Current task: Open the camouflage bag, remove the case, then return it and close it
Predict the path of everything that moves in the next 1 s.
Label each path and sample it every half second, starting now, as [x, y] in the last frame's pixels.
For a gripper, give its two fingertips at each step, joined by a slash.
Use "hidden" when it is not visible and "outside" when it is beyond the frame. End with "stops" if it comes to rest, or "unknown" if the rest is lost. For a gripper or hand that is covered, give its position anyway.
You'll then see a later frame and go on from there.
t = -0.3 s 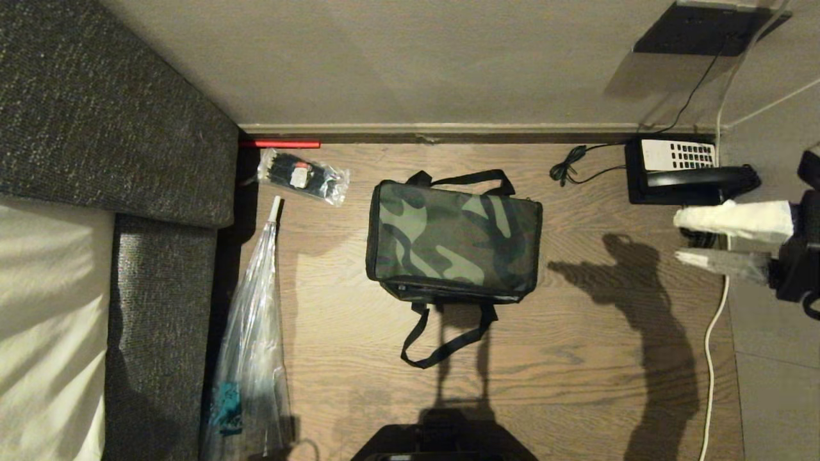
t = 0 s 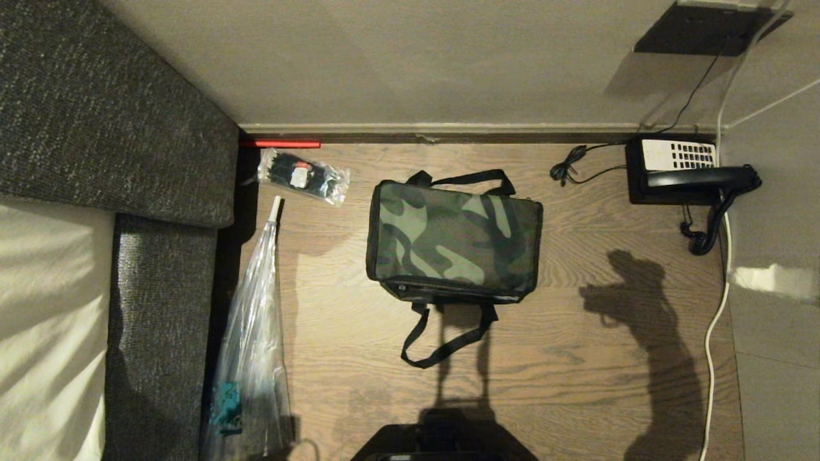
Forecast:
robot's right gripper: [725, 252]/[732, 256] outside outside

